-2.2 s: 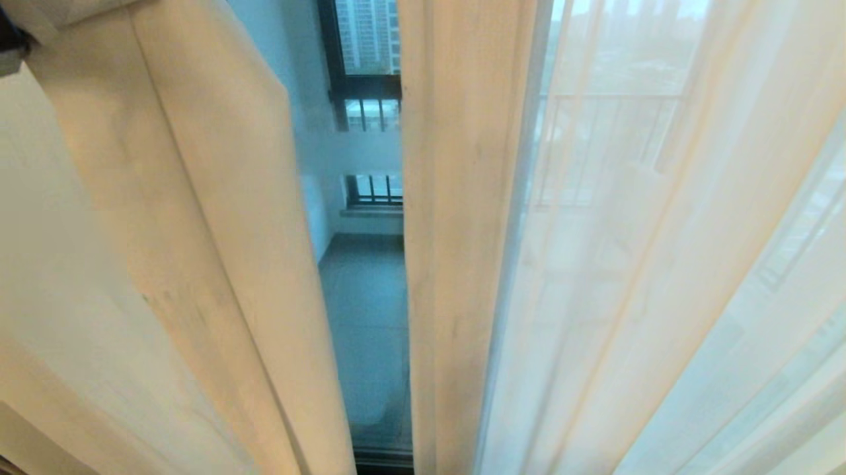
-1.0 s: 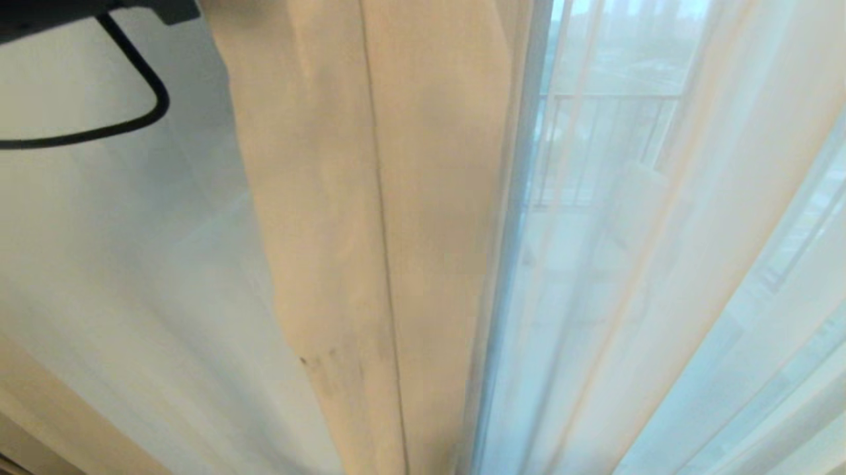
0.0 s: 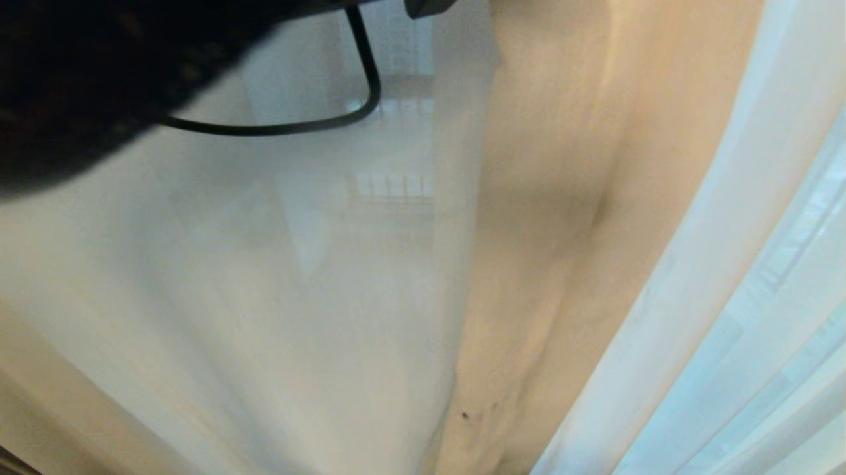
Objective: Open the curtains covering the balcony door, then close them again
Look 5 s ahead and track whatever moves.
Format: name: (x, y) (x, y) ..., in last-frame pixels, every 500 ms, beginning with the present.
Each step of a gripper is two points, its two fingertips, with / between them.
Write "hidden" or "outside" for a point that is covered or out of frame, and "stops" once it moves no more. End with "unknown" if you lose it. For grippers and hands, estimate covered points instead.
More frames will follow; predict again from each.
white sheer curtain: (350, 224) (390, 233) (391, 237) (363, 237) (342, 236) (321, 235) (296, 235) (281, 235) (273, 235) (261, 235) (249, 235)
left gripper: outside outside outside (759, 59)/(754, 53) (704, 71)/(699, 64) (649, 83)/(644, 75) (596, 101)/(592, 93) (565, 118)/(561, 110) (551, 127)/(546, 118) (540, 135)/(533, 125) (529, 142)/(521, 133)

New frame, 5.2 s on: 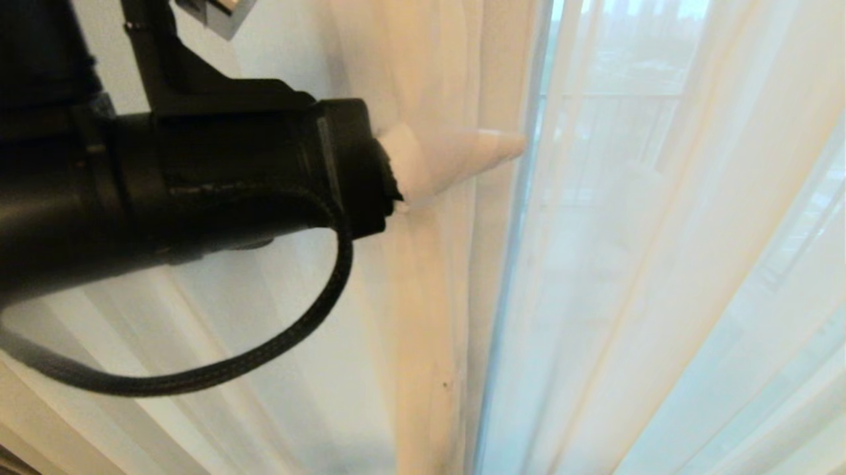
white sheer curtain: (245, 235) (226, 235) (219, 235) stops
left gripper: (525, 145)/(516, 136) (431, 190)/(375, 171) (289, 246)/(252, 228) (134, 305)/(135, 290) (38, 383)/(65, 359) (6, 388)/(16, 372) outside outside outside outside outside

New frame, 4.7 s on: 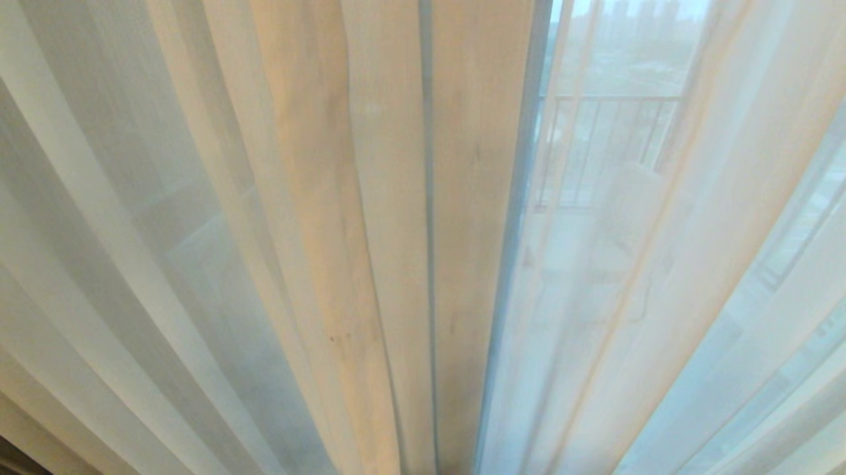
white sheer curtain: (215, 235) (215, 235) (215, 235) (215, 235) (249, 231) (277, 227) (308, 225) (362, 222) (412, 222) (420, 223) (428, 224)
brown heavy curtain: (16, 458) (16, 458) (16, 458) (16, 458) (19, 457) (28, 449) (37, 441) (47, 429) (57, 414) (61, 408) (65, 402)

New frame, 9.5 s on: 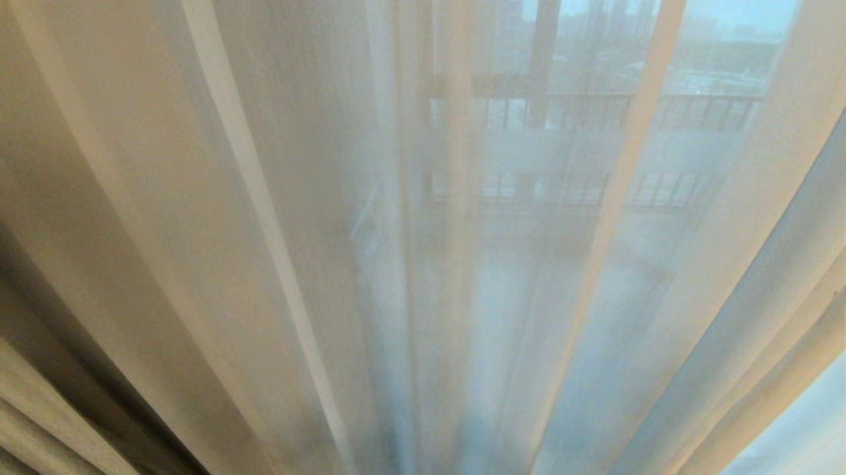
brown heavy curtain: (67, 397) (67, 397) (67, 397) (67, 397) (67, 397) (67, 395) (67, 395) (67, 395) (67, 395) (69, 392) (78, 381)

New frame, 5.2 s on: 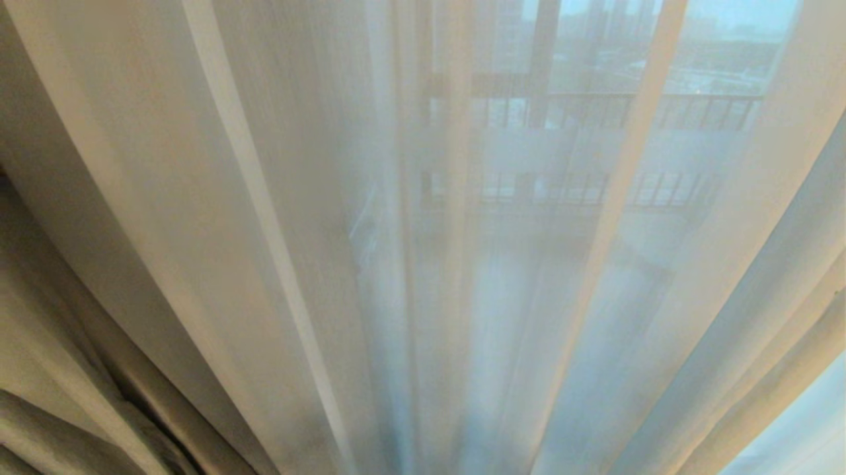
white sheer curtain: (443, 222) (453, 222) (466, 221) (479, 220) (493, 219) (508, 219) (521, 219) (527, 219) (538, 220) (545, 220) (548, 220)
brown heavy curtain: (82, 375) (87, 355) (92, 337) (97, 320) (106, 301) (119, 281) (130, 274) (133, 272) (138, 270) (144, 267) (150, 264)

